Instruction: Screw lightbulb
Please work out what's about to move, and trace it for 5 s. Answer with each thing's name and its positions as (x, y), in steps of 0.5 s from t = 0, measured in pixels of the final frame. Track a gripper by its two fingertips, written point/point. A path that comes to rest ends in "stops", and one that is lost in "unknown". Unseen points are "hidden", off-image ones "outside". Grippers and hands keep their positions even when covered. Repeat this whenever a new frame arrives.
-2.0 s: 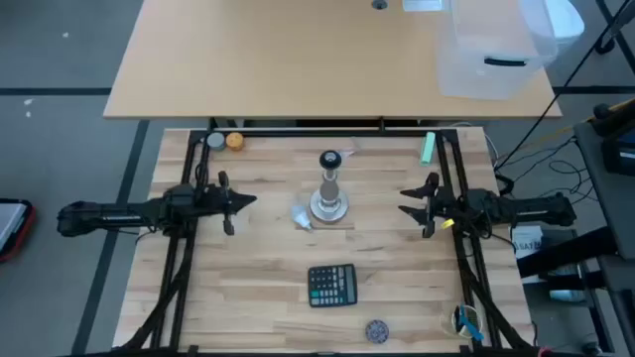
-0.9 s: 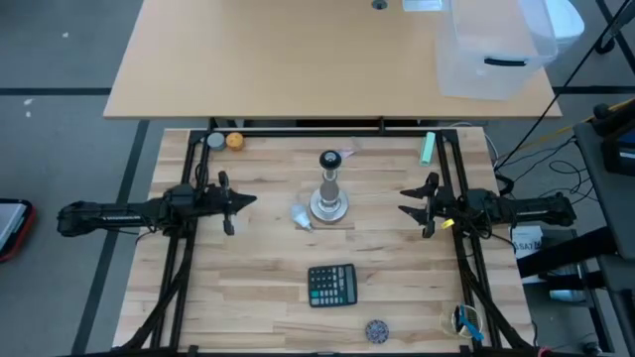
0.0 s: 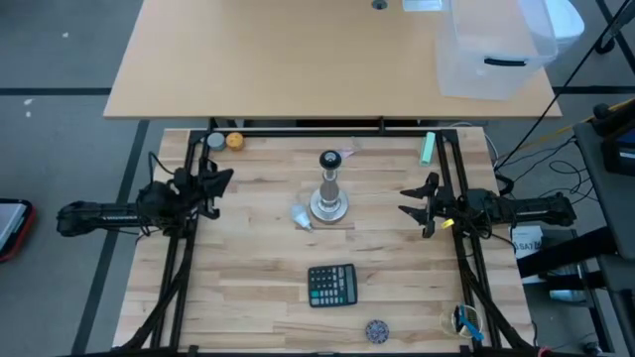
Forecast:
robot's left gripper: (236, 173)/(236, 173) (247, 180)/(247, 180) (288, 186)/(289, 195) (295, 191)/(294, 206) (300, 201)/(296, 216) (302, 206)/(296, 219) (306, 201)/(299, 214) (299, 196)/(295, 211) (293, 194)/(290, 209) (292, 200)/(290, 218) (285, 197)/(283, 216)

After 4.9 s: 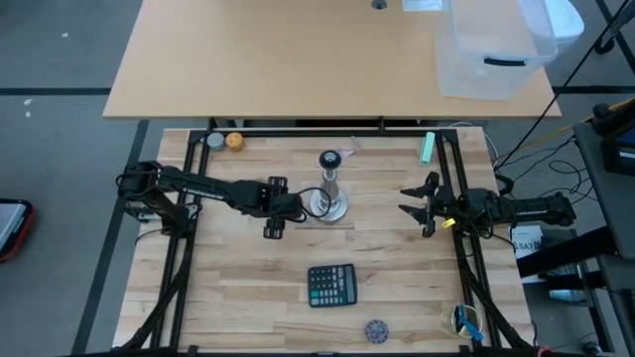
robot's left gripper: (286, 197)/(284, 217) (288, 194)/(284, 212) (293, 187)/(289, 205) (291, 182)/(289, 203) (290, 189)/(286, 210) (297, 192)/(291, 212) (294, 200)/(288, 219) (299, 205)/(292, 224) (295, 207)/(290, 222) (293, 204)/(288, 220) (291, 197)/(287, 214)

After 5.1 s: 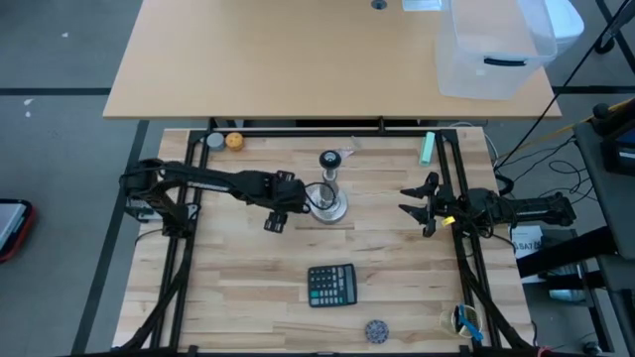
white lightbulb: hidden (291, 179) (292, 169) (292, 154) (294, 145) (297, 151) (298, 149) (301, 148) (304, 148) (303, 125) (315, 107)
robot's left gripper: (291, 195)/(288, 212) (288, 174)/(288, 193) (291, 160)/(294, 181) (290, 140)/(293, 158) (291, 131)/(291, 143) (297, 137)/(303, 153) (302, 141)/(313, 165) (306, 145)/(317, 161) (305, 139)/(315, 160) (302, 110)/(314, 134) (309, 91)/(316, 114)
robot's right gripper: (398, 204)/(400, 192) (398, 204)/(400, 192) (400, 202)/(401, 189) (400, 202)/(401, 189) (400, 201)/(401, 189) (412, 192)/(411, 179) (418, 187)/(422, 172) (411, 190)/(418, 174) stops

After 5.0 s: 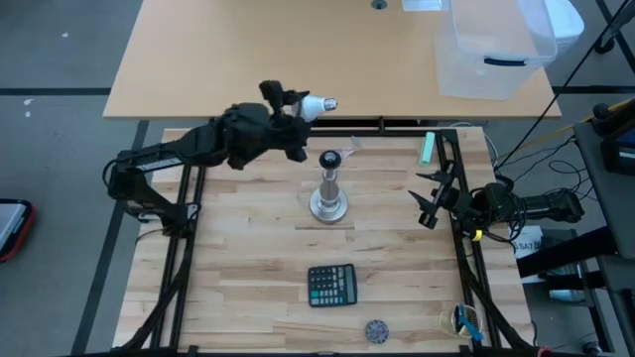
white lightbulb: (315, 107) (320, 116) (319, 139) (320, 147) (321, 144) (321, 137) (321, 140) stops
robot's left gripper: (309, 91)/(316, 114) (318, 99)/(313, 115) (327, 128)/(314, 135) (331, 139)/(316, 140) (334, 136)/(317, 133) (334, 130)/(316, 126) (332, 135)/(314, 128) (337, 137)/(319, 129) stops

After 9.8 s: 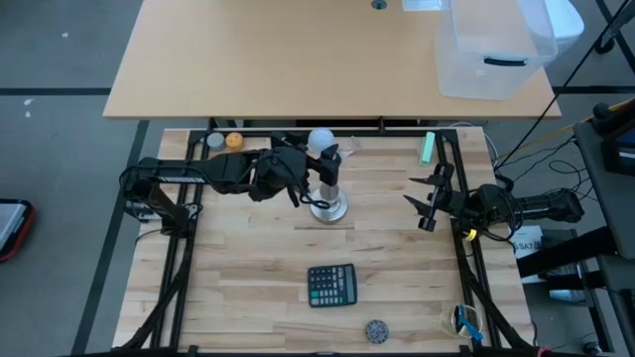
robot's left gripper: (338, 144)/(318, 133) (341, 147)/(321, 135) (344, 151)/(325, 139) (346, 156)/(328, 143) (346, 156)/(328, 143) (345, 155)/(327, 143) (344, 155)/(325, 143) (343, 155)/(324, 144) (342, 155)/(323, 144) (341, 157)/(322, 146) (339, 161)/(319, 151)

